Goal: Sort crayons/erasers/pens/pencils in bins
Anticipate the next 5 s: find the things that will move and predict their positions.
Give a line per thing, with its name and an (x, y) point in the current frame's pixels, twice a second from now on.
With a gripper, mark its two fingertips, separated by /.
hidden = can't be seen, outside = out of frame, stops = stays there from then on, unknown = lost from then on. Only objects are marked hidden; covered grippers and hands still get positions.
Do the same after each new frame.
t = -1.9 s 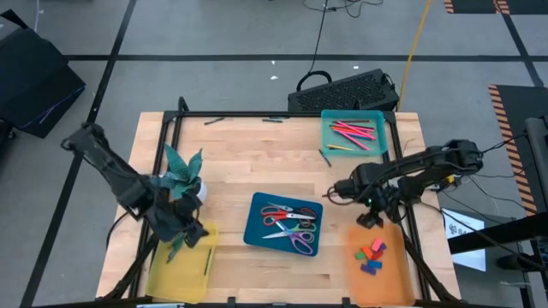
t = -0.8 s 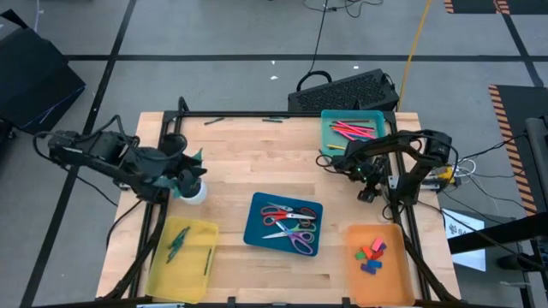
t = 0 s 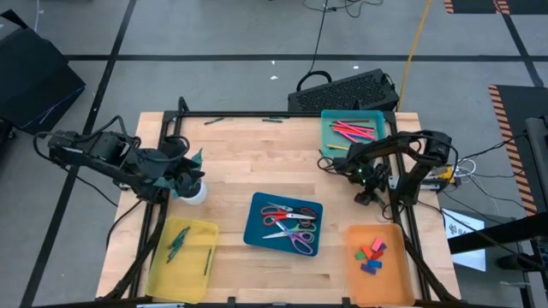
dark green pen: hidden hidden hidden hidden (353, 185) (354, 184) (354, 184) (343, 179) (316, 165) (288, 151) (283, 151)
robot's left gripper: (201, 165)/(205, 174) (200, 166)/(205, 173) (201, 162)/(206, 170) (201, 155)/(207, 163) (210, 142)/(215, 150) (209, 135)/(215, 143) (212, 121)/(218, 129) (228, 110)/(234, 117) (247, 118)/(251, 127) (283, 137)/(283, 148) (293, 142)/(294, 153)
robot's right gripper: (375, 202)/(381, 193) (374, 205)/(377, 201) (351, 196)/(354, 194) (342, 185)/(347, 182) (341, 175)/(348, 173) (355, 174)/(363, 171) (368, 185)/(371, 184) (360, 181)/(361, 181) (307, 142)/(308, 141) (287, 151)/(287, 150) (287, 150)/(287, 149)

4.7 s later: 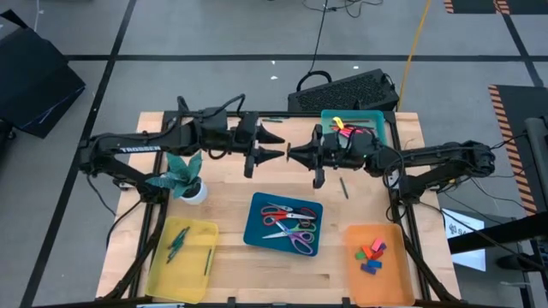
dark green pen: (288, 152) (280, 151) (273, 149) hidden hidden hidden hidden hidden (179, 249) stops
dark green pen: (344, 187) (344, 187) (344, 187) (344, 187) (344, 187) (344, 187) hidden hidden hidden hidden (305, 175)
robot's left gripper: (285, 141)/(284, 153) (295, 142)/(296, 148) (289, 143)/(289, 145) (220, 184)/(221, 185) (183, 248)/(184, 249) (181, 241)/(184, 243) (179, 244)/(187, 248) (191, 241)/(203, 246) (219, 219)/(227, 224) (246, 190)/(251, 201) (257, 183)/(260, 197)
robot's right gripper: (287, 152)/(287, 151) (287, 151)/(287, 149) (286, 150)/(287, 145) (288, 161)/(290, 151) (297, 174)/(300, 163) (314, 187)/(321, 181) (324, 191)/(333, 185) (342, 187)/(350, 184) (343, 187)/(345, 186) (335, 183)/(336, 183) (304, 166)/(304, 165)

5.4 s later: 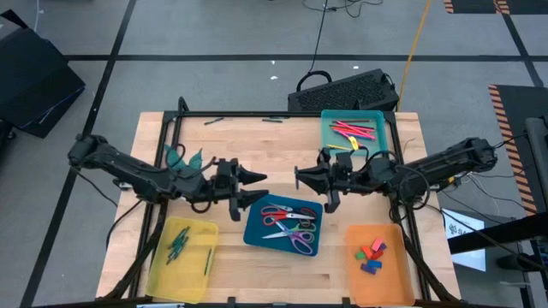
dark green pen: (296, 177) (289, 178) (283, 173) (279, 175) (269, 176) (227, 223) hidden hidden (201, 264) stops
dark green pen: (325, 157) hidden hidden hidden hidden hidden (325, 157) hidden (325, 157) (317, 167) (304, 175)
robot's left gripper: (267, 178)/(268, 192) (279, 175)/(280, 191) (285, 172)/(284, 186) (287, 178)/(286, 185) (282, 182)/(282, 183) (228, 227)/(228, 228) (182, 256)/(184, 258) (181, 255)/(188, 260) (202, 238)/(211, 246) (215, 213)/(221, 221) (235, 199)/(238, 211)
robot's right gripper: (297, 173)/(296, 172) (290, 174)/(290, 173) (283, 169)/(283, 168) (278, 169)/(278, 168) (277, 175)/(278, 167) (299, 171)/(306, 158) (306, 178)/(315, 167) (319, 171)/(331, 165) (319, 166)/(329, 163) (327, 170)/(327, 170) (296, 171)/(296, 170)

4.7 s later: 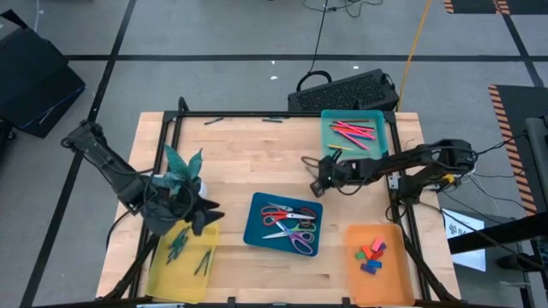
dark green pen: (313, 174) (298, 175) (284, 177) hidden hidden hidden hidden hidden hidden hidden (192, 255)
robot's left gripper: (220, 207)/(225, 216) (249, 186)/(253, 200) (278, 167)/(280, 180) (283, 168)/(283, 169) (257, 174)/(258, 175) (190, 259)/(191, 260) (172, 274)/(173, 275) (189, 253)/(192, 255) (204, 248)/(213, 259) (238, 151)/(248, 158) (216, 119)/(226, 124)
robot's right gripper: (318, 177)/(319, 177) (284, 167)/(284, 166) (285, 181)/(285, 180) (284, 177)/(284, 176) (285, 171)/(287, 157) (291, 176)/(293, 162) (282, 223)/(283, 206) (294, 239)/(296, 222) (304, 211)/(305, 193) (308, 174)/(307, 157) (306, 166)/(309, 150)

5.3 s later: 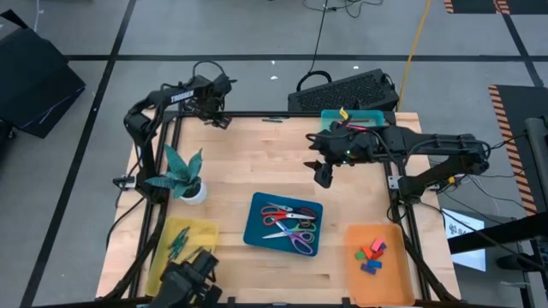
dark green pen: (214, 121) (214, 121) (211, 149) (199, 175) hidden hidden hidden hidden hidden hidden hidden
dark green pen: (272, 121) (272, 121) (272, 121) (272, 121) (272, 121) hidden (272, 121) (272, 121) (273, 123) (274, 131) (273, 141)
robot's left gripper: (206, 121)/(215, 126) (207, 120)/(216, 123) (215, 123)/(224, 123) (222, 123)/(230, 127) (271, 124)/(279, 128) (283, 119)/(287, 126) (282, 121)/(283, 129) (268, 117)/(271, 125) (268, 126)/(268, 129) (266, 132)/(266, 133) (269, 135)/(269, 135)
robot's right gripper: (304, 163)/(309, 148) (296, 164)/(301, 150) (295, 165)/(302, 152) (303, 166)/(308, 152) (322, 152)/(328, 138) (323, 158)/(329, 145) (312, 173)/(315, 159) (314, 187)/(315, 174) (314, 194)/(316, 181) (325, 190)/(327, 177) (334, 196)/(334, 182)

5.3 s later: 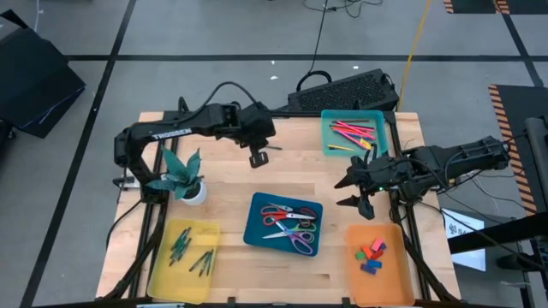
dark green pen: (272, 147) (271, 151) (270, 156) (269, 157) (268, 158) (268, 161) (269, 168) (269, 172) stops
robot's left gripper: (267, 142)/(267, 143) (276, 142)/(277, 151) (277, 152)/(276, 160) (275, 158)/(275, 161) (270, 159)/(270, 163) (270, 161)/(270, 166) (271, 172)/(271, 177) (272, 178)/(272, 180) (274, 174)/(272, 182) (273, 177)/(273, 178) (272, 170)/(272, 171)
robot's right gripper: (336, 203)/(335, 188) (336, 204)/(335, 189) (320, 190)/(320, 175) (311, 193)/(311, 178) (310, 182)/(313, 169) (309, 177)/(312, 164) (309, 178)/(312, 165) (303, 174)/(305, 160) (297, 162)/(301, 150) (297, 156)/(300, 147) (309, 150)/(311, 144)

